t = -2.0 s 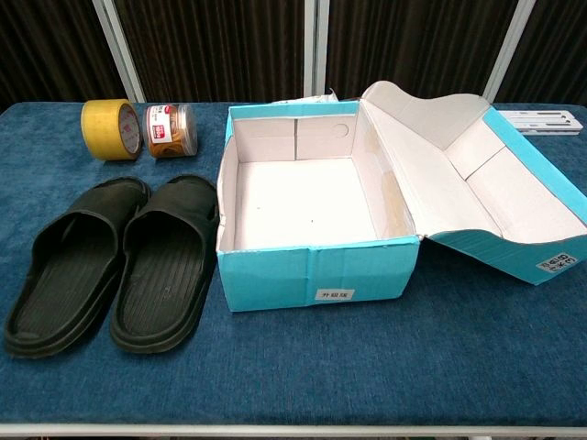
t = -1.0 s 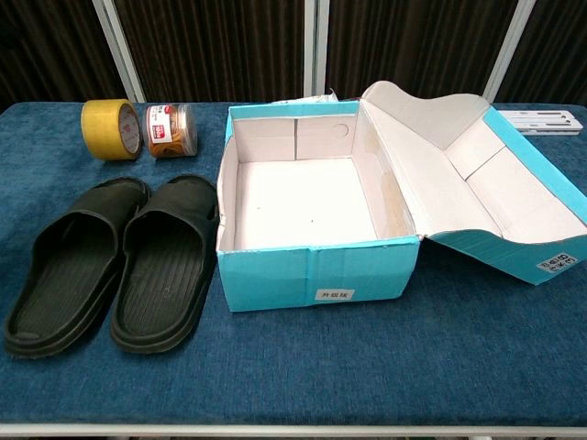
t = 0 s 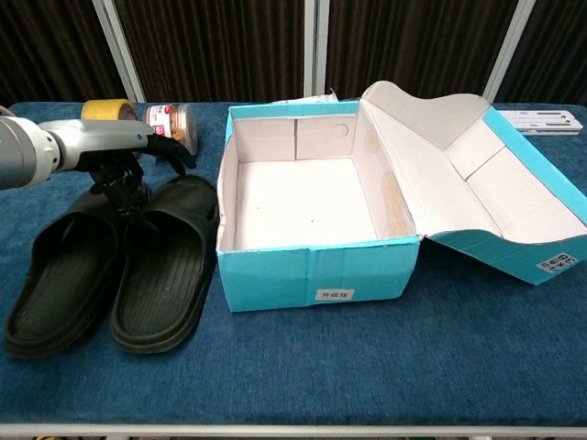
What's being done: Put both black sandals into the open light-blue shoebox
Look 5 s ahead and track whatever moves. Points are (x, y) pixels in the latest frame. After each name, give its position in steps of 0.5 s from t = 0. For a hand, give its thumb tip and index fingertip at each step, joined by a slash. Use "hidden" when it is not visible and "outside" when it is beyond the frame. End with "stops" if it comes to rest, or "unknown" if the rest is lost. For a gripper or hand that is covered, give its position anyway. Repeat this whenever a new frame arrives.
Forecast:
black sandal: (166, 262) (163, 268) (146, 252) (112, 191) (216, 93) (289, 113) (321, 144) (335, 160) (333, 190) stops
left robot hand: (158, 231)/(194, 167) (164, 241)/(196, 188) (146, 211)/(174, 164) (106, 151)/(127, 89) (203, 61)/(207, 15) (268, 84)/(279, 33) (301, 121)/(314, 60) (314, 144)/(317, 90) (316, 181)/(320, 127) (320, 177)/(329, 117) (306, 157)/(326, 67)

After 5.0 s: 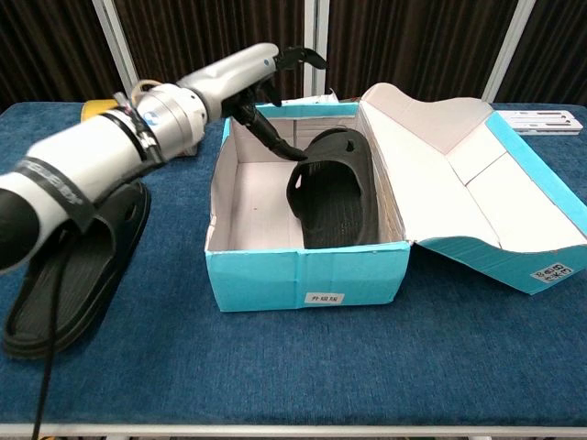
black sandal: (335, 193) (335, 193) (335, 193) (335, 193) (335, 193) (335, 193) (335, 193) (333, 193) (335, 200) (340, 205) (341, 208)
black sandal: (75, 267) (75, 267) (75, 267) (83, 259) (96, 142) (190, 107) (247, 130) (254, 168) (259, 192) (263, 198) (263, 195)
light-blue shoebox: (372, 201) (372, 201) (372, 201) (372, 201) (372, 201) (372, 201) (372, 201) (370, 200) (371, 205) (374, 210) (376, 215)
left robot hand: (306, 157)/(326, 67) (87, 163)/(122, 85) (65, 243)/(107, 180) (78, 221)/(104, 170) (75, 99)/(84, 57) (169, 66)/(173, 20) (227, 99)/(234, 44) (236, 143)/(244, 93) (248, 175)/(250, 130) (248, 192)/(260, 132) (222, 181)/(263, 106)

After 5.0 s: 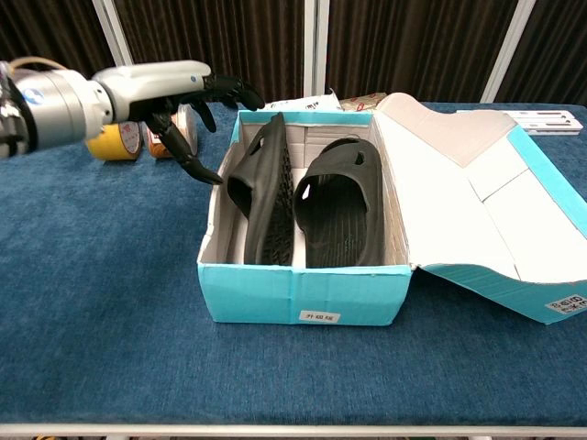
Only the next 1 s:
black sandal: (263, 195) (266, 202) (268, 207)
left robot hand: (222, 181)/(263, 106) (243, 195)/(279, 119) (247, 199)/(283, 137)

